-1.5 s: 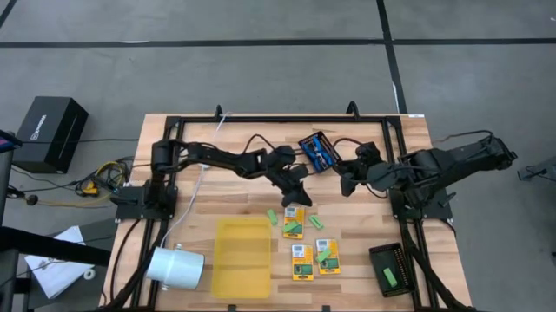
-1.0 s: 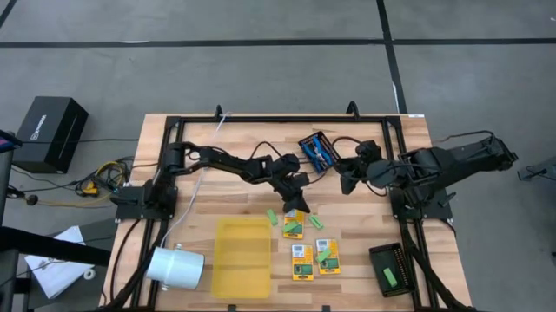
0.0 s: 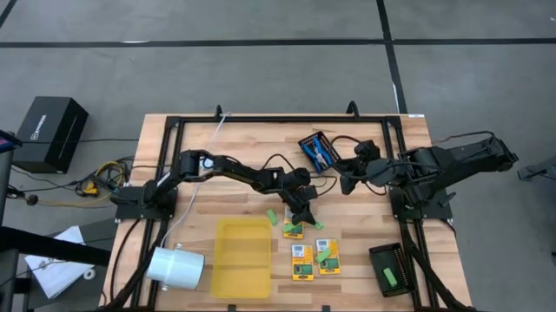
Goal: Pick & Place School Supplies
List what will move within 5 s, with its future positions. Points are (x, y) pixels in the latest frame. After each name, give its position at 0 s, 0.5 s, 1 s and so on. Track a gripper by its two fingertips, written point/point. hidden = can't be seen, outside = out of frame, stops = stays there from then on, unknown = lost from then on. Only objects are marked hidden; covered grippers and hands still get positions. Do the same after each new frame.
robot's left gripper: (314, 225)/(314, 225) (314, 217)/(314, 217) (318, 215)/(318, 215) (317, 219)/(317, 219) (313, 219)/(313, 219) (311, 224)/(311, 224) (311, 224)/(311, 224) (305, 228)/(305, 228) (303, 209)/(303, 209) (291, 149)/(291, 149) (244, 109)/(242, 114)
robot's right gripper: (334, 165)/(338, 162) (334, 166)/(337, 163) (333, 167)/(337, 163) (333, 164)/(337, 160) (333, 163)/(337, 160) (333, 162)/(337, 159) (332, 161)/(336, 158) (332, 161)/(336, 157) (328, 171)/(331, 167) (315, 170)/(316, 166) (283, 181)/(286, 178)

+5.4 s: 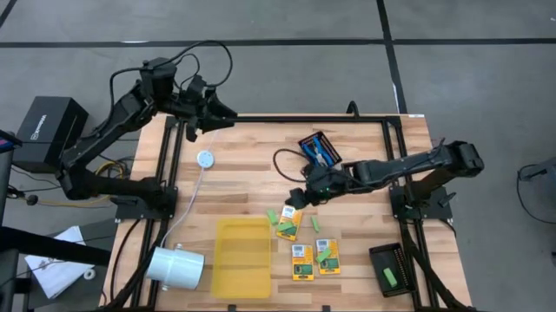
green eraser: (314, 224) (314, 224) (314, 224) hidden hidden hidden hidden hidden hidden (349, 219) hidden
robot's right gripper: (287, 203)/(295, 201) (313, 220)/(322, 218) (312, 221)/(320, 219) (305, 227)/(314, 224) (309, 222)/(317, 219) (311, 222)/(319, 219) (310, 223)/(317, 221) (312, 223)/(313, 223) (309, 211)/(310, 210) (349, 213)/(350, 213) (373, 261)/(374, 261)

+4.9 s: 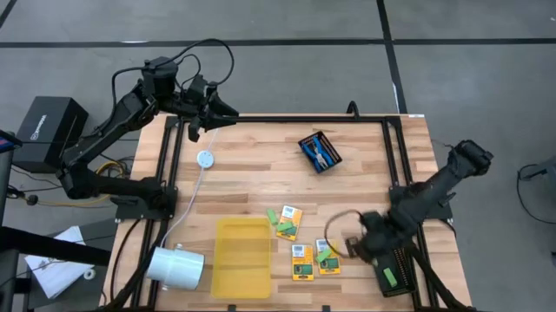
green eraser: (390, 276) (390, 276) hidden hidden (376, 270) (366, 262) stops
black plastic basket: (392, 270) (392, 270) (392, 270) (386, 267) (377, 263) (366, 255) stops
robot's left gripper: (238, 114)/(236, 122) (238, 114)/(236, 121) (238, 114)/(236, 121) (238, 114)/(236, 121) (238, 114)/(236, 121) (238, 115)/(236, 122) (238, 114)/(236, 121) (243, 111)/(243, 118) (260, 124)/(262, 129) (272, 148)/(274, 152) (256, 190)/(257, 194)
robot's right gripper: (369, 252)/(370, 252) (376, 268)/(378, 268) (384, 275)/(385, 274) (374, 267)/(375, 267) (355, 253)/(356, 252) (349, 248)/(355, 246) (356, 251)/(369, 246) (342, 210)/(351, 209) (318, 171)/(324, 169) (313, 177)/(317, 174) (313, 180)/(317, 176)

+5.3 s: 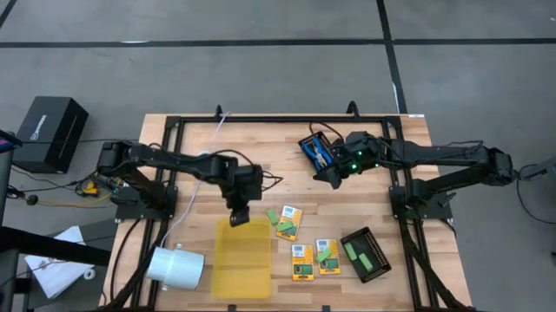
yellow plastic tray: (242, 257) (242, 257) (239, 250) (242, 223) (240, 220) (239, 219) (236, 220) (232, 222) (228, 224) stops
robot's left gripper: (248, 221)/(248, 222) (239, 230)/(239, 230) (229, 227)/(229, 227) (233, 210)/(233, 210) (223, 201)/(223, 201) (222, 202)/(222, 202) (211, 210)/(211, 210) (197, 216)/(197, 216) (223, 210)/(224, 211) (263, 194)/(264, 197) (282, 202)/(284, 209)
robot's right gripper: (313, 178)/(317, 174) (314, 171)/(317, 168) (315, 166)/(318, 164) (314, 162)/(317, 160) (313, 160)/(315, 158) (311, 159)/(314, 157) (311, 161)/(314, 159) (311, 161)/(313, 158) (310, 148)/(311, 145) (315, 147)/(317, 144) (314, 150)/(316, 146)

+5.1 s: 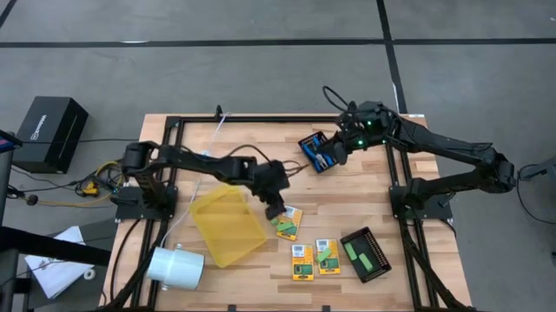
green eraser: (285, 226) (285, 226) (285, 226) (287, 227) (291, 230) (295, 233) (295, 233) (297, 233) (301, 236) (305, 220) (331, 215)
yellow blister pack: (289, 223) (289, 223) (289, 223) (290, 223) (292, 224) (295, 226) (295, 226) (297, 227) stops
robot's left gripper: (284, 204)/(286, 212) (283, 212)/(285, 223) (282, 221)/(285, 232) (282, 218)/(286, 229) (285, 223)/(288, 234) (286, 227)/(289, 238) (284, 228)/(286, 237) (290, 232)/(291, 234) (293, 226)/(294, 228) (303, 220)/(304, 222) (327, 208)/(328, 210)
robot's right gripper: (315, 152)/(317, 148) (314, 156)/(315, 152) (313, 167)/(313, 162) (313, 167)/(313, 162) (313, 167)/(313, 162) (313, 167)/(313, 162) (313, 166)/(313, 161) (312, 165)/(312, 159) (310, 156)/(309, 150) (317, 123)/(317, 117) (330, 105)/(330, 99)

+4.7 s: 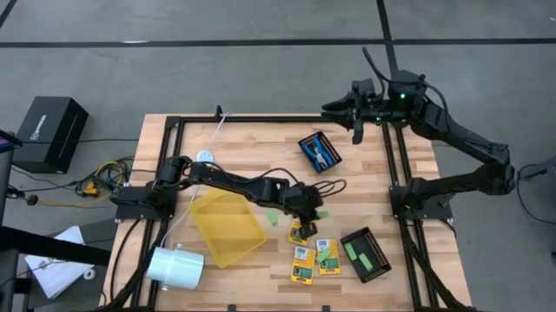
green eraser: (321, 215) (337, 215) (353, 236) (359, 244) (358, 243) stops
robot's left gripper: (318, 214)/(318, 216) (334, 214)/(334, 216) (349, 237)/(349, 239) (355, 245)/(355, 247) (359, 239)/(359, 241) (359, 245)/(359, 252) (360, 242)/(360, 250) (331, 184)/(332, 192) (256, 136)/(260, 141) (245, 179)/(250, 184) (254, 190)/(258, 195)
robot's right gripper: (321, 115)/(321, 109) (332, 103)/(333, 97) (331, 107)/(332, 102) (331, 109)/(331, 104) (326, 111)/(326, 106) (324, 113)/(324, 107) (324, 115)/(324, 109) (343, 137)/(340, 129) (351, 209)/(347, 203) (337, 244)/(333, 239) (320, 252)/(316, 246)

